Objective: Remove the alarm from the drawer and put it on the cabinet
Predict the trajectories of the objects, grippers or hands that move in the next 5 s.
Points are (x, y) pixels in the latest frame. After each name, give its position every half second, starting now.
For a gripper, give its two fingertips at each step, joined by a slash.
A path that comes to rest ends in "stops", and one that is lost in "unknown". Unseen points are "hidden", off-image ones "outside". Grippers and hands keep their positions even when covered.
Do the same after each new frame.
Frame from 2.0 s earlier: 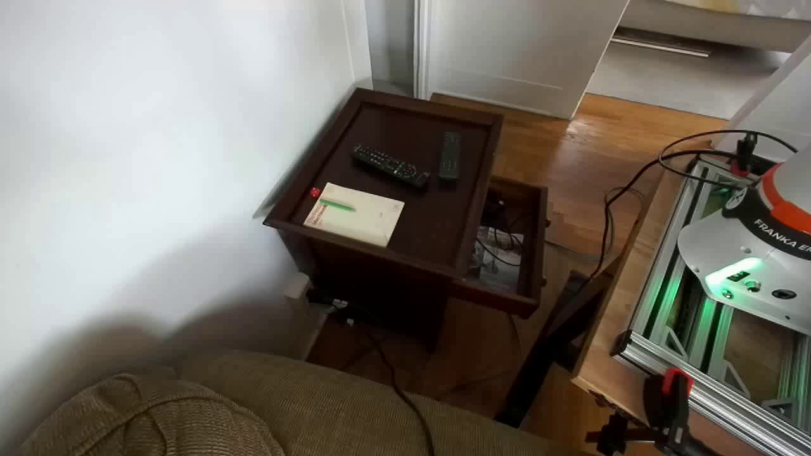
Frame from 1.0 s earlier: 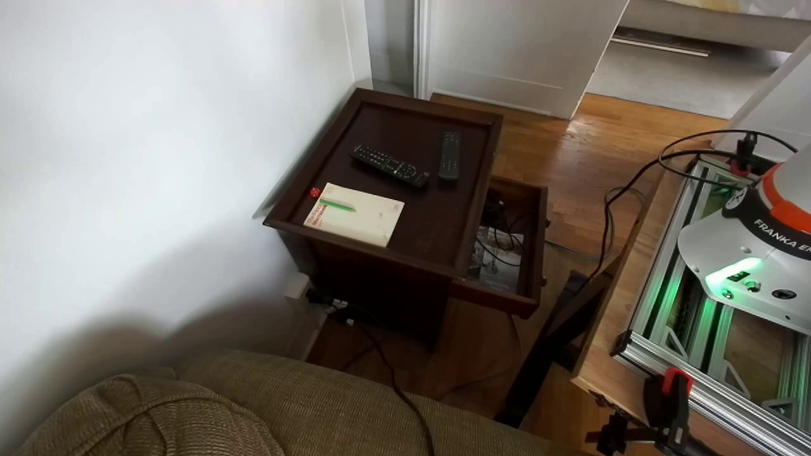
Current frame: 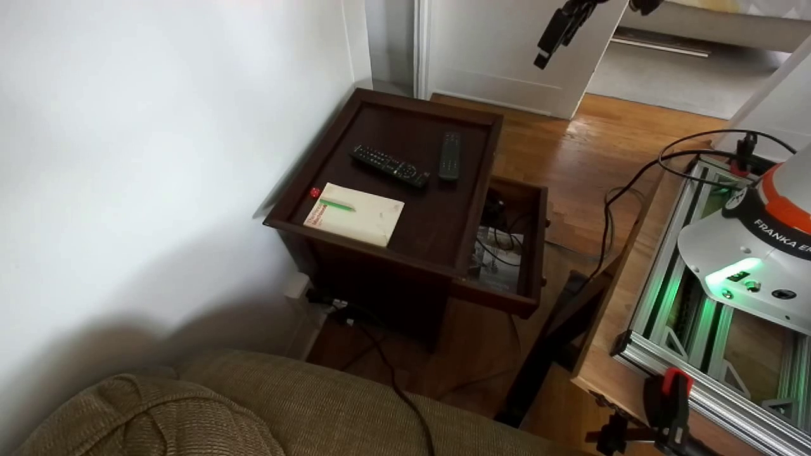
gripper: (561, 45)/(540, 67) (569, 99)/(549, 122) (568, 100)/(549, 123) (569, 121)/(551, 144) (562, 163)/(548, 186) (543, 194)/(532, 217) (525, 199)/(514, 221) (519, 199)/(508, 221) (508, 207)/(497, 228) (504, 212)/(493, 229) (498, 221)/(494, 226)

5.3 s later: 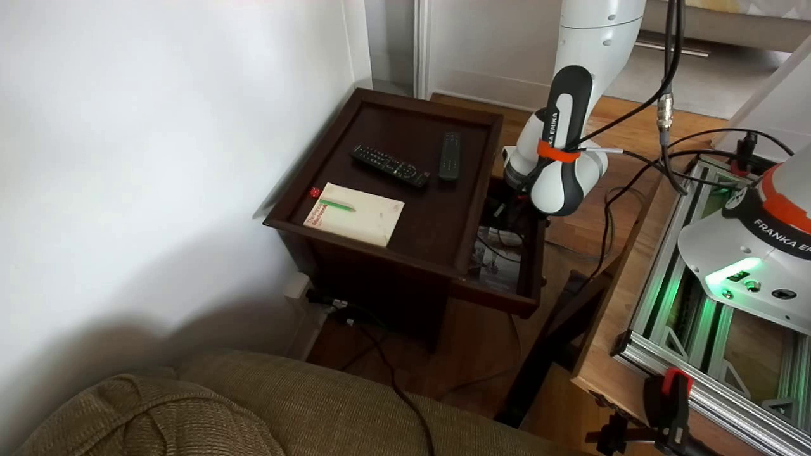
black corded alarm clock: (489, 209) (489, 209) (490, 208) (492, 204) (493, 201) (493, 201) (493, 200) (496, 192) (496, 190) (496, 178) (500, 156)
gripper: (497, 223)/(496, 224) (506, 222)/(505, 223) (515, 204)/(514, 205) (502, 179)/(501, 180) (507, 181)/(506, 182) (506, 181)/(505, 182) (496, 132)/(495, 133) (507, 41)/(506, 42) (522, 23)/(520, 25) outside/(510, 1) outside

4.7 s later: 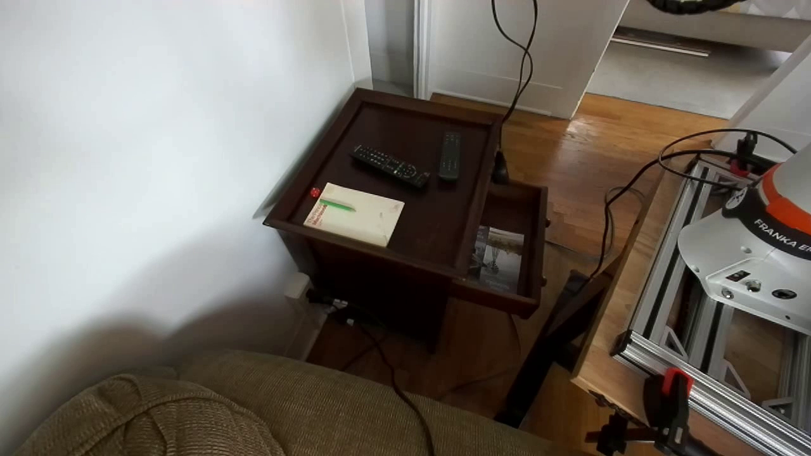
black corded alarm clock: (498, 167) (501, 146) (498, 137) (493, 134) (488, 131) (476, 133) (461, 135) (447, 138) (445, 139) (438, 141) (435, 143)

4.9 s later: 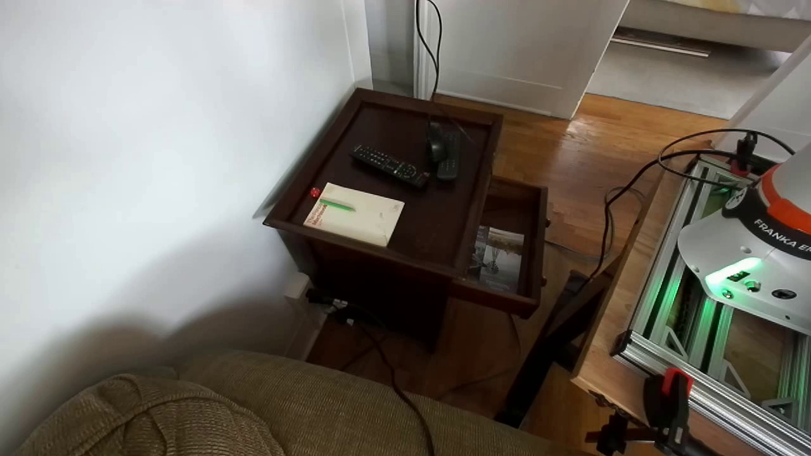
gripper: outside outside outside (369, 11)/(367, 11) (386, 35)/(366, 37) (450, 30)/(409, 51) (485, 32)/(449, 64) (497, 74)/(475, 106) (497, 79)/(477, 111) (535, 100)/(518, 132) (556, 124)/(546, 152)

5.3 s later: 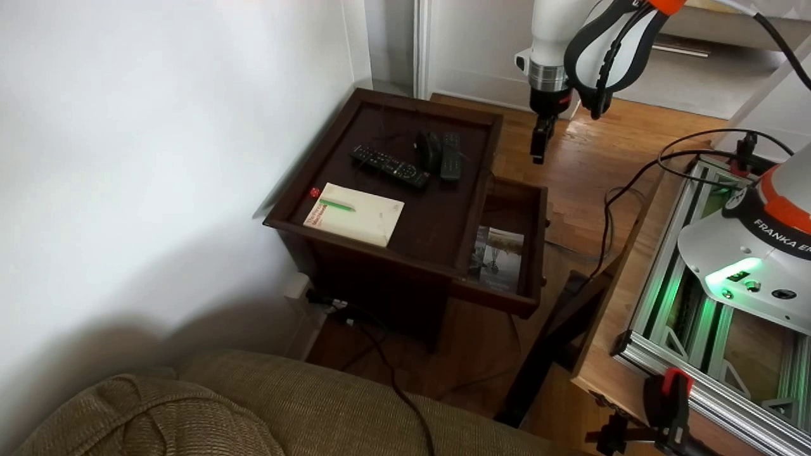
gripper: (547, 135)/(538, 161) (540, 159)/(536, 182) (537, 159)/(533, 182) (529, 160)/(524, 184) (524, 176)/(518, 199) (509, 185)/(503, 204) (501, 193)/(498, 200) (499, 197)/(499, 198) (530, 187)/(529, 188) (561, 191)/(561, 193) (556, 194)/(555, 195)

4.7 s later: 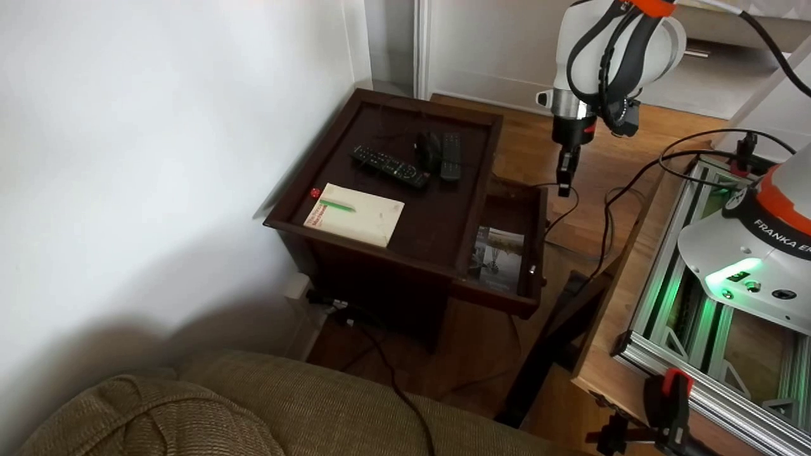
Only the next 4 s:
gripper: (564, 194)/(563, 195) (545, 188)/(545, 188) (502, 162)/(501, 161) (457, 138)/(456, 137) (443, 142)/(442, 141) (433, 163)/(432, 162) (447, 188)/(442, 189) (461, 184)/(446, 191) (499, 163)/(489, 179)

